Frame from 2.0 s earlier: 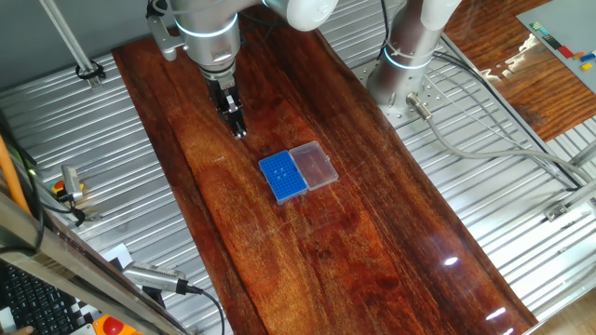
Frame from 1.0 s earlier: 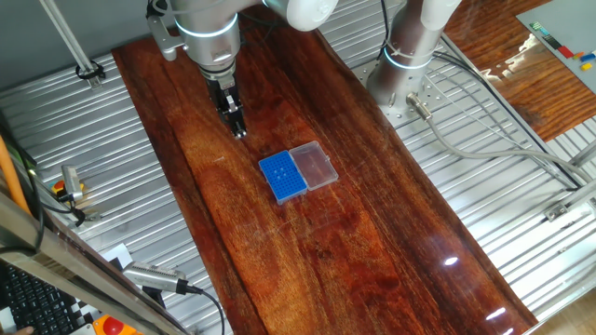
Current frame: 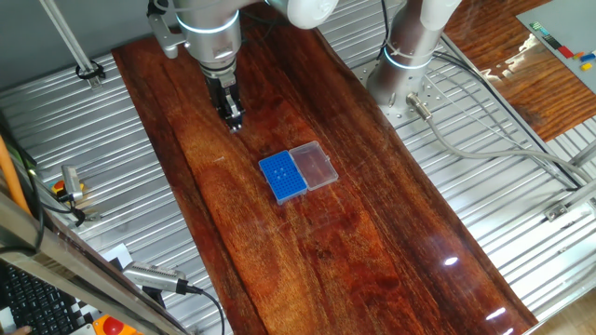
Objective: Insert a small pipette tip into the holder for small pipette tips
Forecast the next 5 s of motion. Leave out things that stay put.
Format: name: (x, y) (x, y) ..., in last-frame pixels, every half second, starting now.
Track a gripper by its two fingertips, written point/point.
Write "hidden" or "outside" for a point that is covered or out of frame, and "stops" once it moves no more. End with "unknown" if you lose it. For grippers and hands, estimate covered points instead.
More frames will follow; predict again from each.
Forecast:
gripper: (234, 130)/(225, 116) (230, 123)/(230, 123) (230, 123)/(230, 123) (230, 123)/(230, 123) (230, 123)/(230, 123) (230, 125)/(230, 125) (230, 129)/(230, 129) (231, 126)/(231, 126) (230, 127)/(230, 127) (215, 134)/(215, 134) (212, 136)/(212, 136)

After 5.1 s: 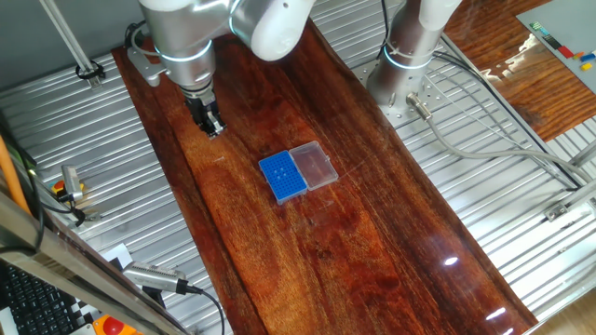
gripper: (212, 136)/(212, 136) (211, 136)/(211, 136) (210, 137)/(210, 137) (211, 137)/(211, 137) (227, 137)/(227, 137) (226, 137)/(226, 137) (226, 138)/(225, 137) (223, 146)/(220, 141) (223, 147)/(220, 141) (222, 148)/(219, 143) (222, 154)/(219, 148)

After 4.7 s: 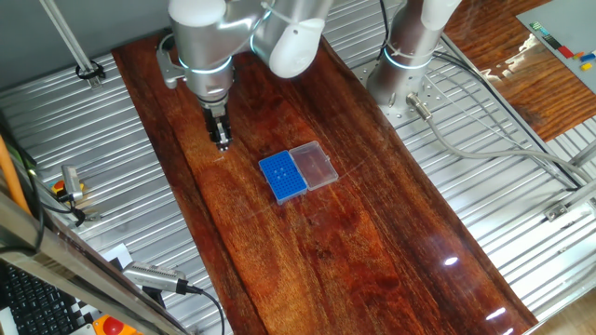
gripper: (222, 149)/(220, 143) (222, 157)/(220, 151) (223, 158)/(221, 152) (223, 155)/(221, 150) (223, 155)/(222, 153) stops

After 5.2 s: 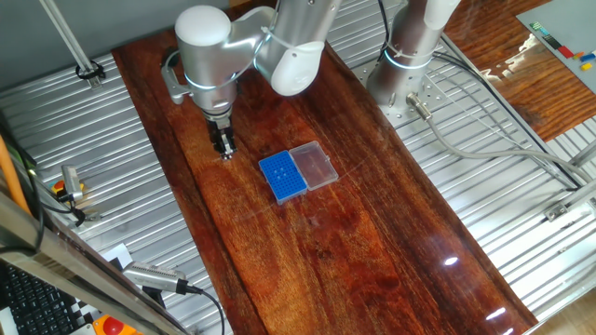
small clear pipette tip: (219, 160) (219, 160) (221, 158) (221, 158) (223, 154) (225, 150) (231, 148) (245, 145) (258, 142) (260, 148) (264, 156)
gripper: (224, 156)/(224, 155) (225, 159)/(223, 153) (225, 156)/(224, 155) (225, 156)/(224, 155) (229, 148)/(229, 147) (230, 146)/(229, 146) (233, 145)/(233, 145) (258, 137)/(257, 136) (262, 136)/(261, 135) (265, 144)/(264, 144) (266, 148)/(265, 148)

